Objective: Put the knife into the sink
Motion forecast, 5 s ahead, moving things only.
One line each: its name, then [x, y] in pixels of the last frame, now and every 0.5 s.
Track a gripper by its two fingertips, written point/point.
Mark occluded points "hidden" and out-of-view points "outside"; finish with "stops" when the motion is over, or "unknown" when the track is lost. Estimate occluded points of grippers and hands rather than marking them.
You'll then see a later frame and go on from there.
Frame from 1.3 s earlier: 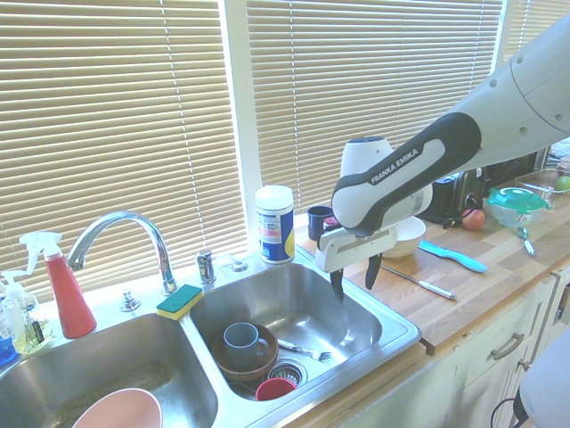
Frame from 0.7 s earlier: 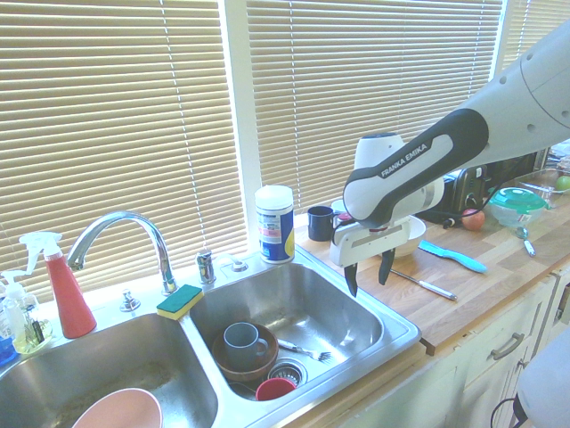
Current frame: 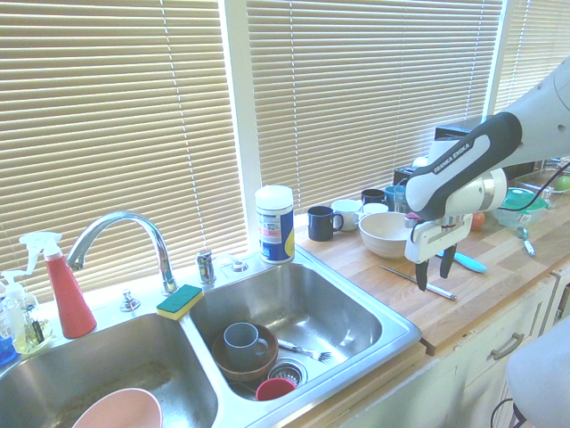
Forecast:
silver knife: [420, 283] [420, 283] [420, 283] [421, 283] [417, 283] [395, 267] [353, 264] [306, 272] [291, 304] [290, 332] [291, 345]
white two-finger robot gripper: [423, 291]/[444, 278] [428, 299]/[447, 285] [429, 299]/[443, 289] [431, 297]/[439, 291] [430, 295]/[436, 291] [406, 279]/[413, 275] [362, 278]/[369, 274] [314, 289]/[321, 285] [296, 320]/[303, 318] [292, 345]/[299, 343] [293, 359]/[299, 356]

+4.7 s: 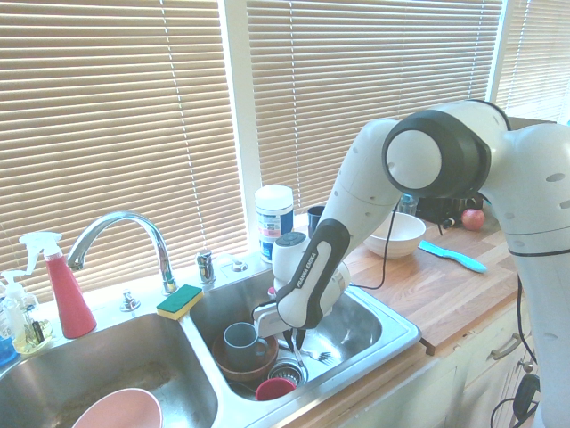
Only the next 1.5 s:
silver knife: [291, 340] [291, 347] [292, 352] [289, 357]
white two-finger robot gripper: [292, 352]/[298, 350] [293, 361]/[299, 359] [293, 365]/[300, 362] [289, 366]/[302, 361]

